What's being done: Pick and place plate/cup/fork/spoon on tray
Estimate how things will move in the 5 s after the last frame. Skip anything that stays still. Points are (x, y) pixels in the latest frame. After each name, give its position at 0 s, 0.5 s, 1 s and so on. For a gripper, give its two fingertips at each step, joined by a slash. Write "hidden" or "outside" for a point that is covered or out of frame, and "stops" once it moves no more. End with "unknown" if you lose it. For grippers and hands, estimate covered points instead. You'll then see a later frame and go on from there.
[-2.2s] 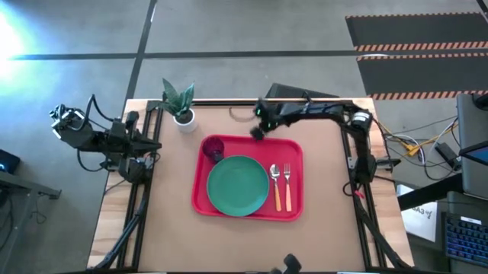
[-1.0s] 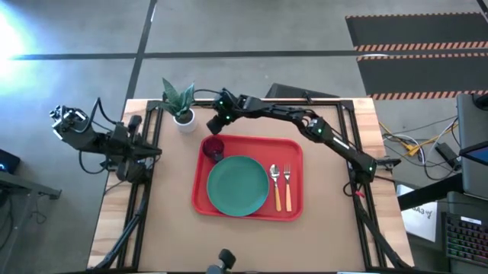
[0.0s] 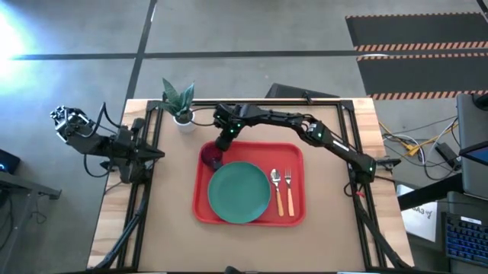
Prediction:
robot's left gripper: (168, 157)/(168, 157) (168, 157)/(168, 157) (168, 156)/(168, 156) (168, 157)/(168, 157) (168, 157)/(168, 157) (168, 157)/(168, 157) (165, 158)/(165, 158) (155, 152)/(155, 152) (152, 153)/(152, 153) (154, 157)/(154, 157) (148, 191)/(148, 191)
robot's right gripper: (222, 136)/(222, 136) (222, 137)/(222, 137) (222, 123)/(222, 123) (226, 130)/(226, 130) (230, 138)/(230, 138) (229, 140)/(229, 140) (232, 113)/(232, 113) (262, 112)/(262, 112) (275, 148)/(275, 148) (275, 185)/(275, 185) (290, 215)/(290, 215)

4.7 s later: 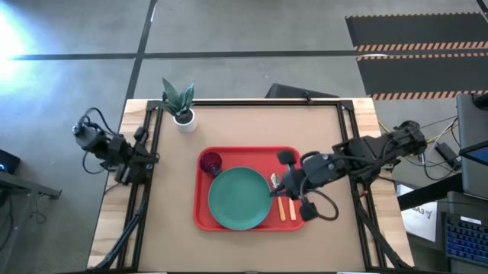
robot's left gripper: (156, 158)/(156, 158) (150, 198)/(150, 198) (154, 200)/(154, 200) (161, 198)/(161, 198) (170, 199)/(170, 199) (184, 183)/(184, 183) (189, 162)/(189, 162) (190, 160)/(190, 160) (191, 162)/(191, 162) stops
robot's right gripper: (277, 189)/(277, 189) (287, 218)/(287, 218) (325, 212)/(325, 212) (340, 202)/(340, 202) (342, 203)/(342, 203) (328, 202)/(328, 202) (322, 187)/(322, 187) (317, 177)/(317, 177) (310, 170)/(310, 170) (306, 167)/(306, 167) (311, 175)/(311, 175)

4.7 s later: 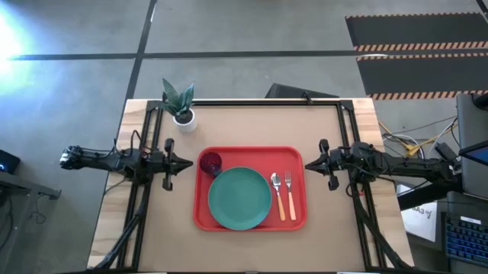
robot's right gripper: (305, 168)/(305, 168) (312, 175)/(312, 175) (308, 175)/(308, 175) (311, 187)/(311, 187) stops

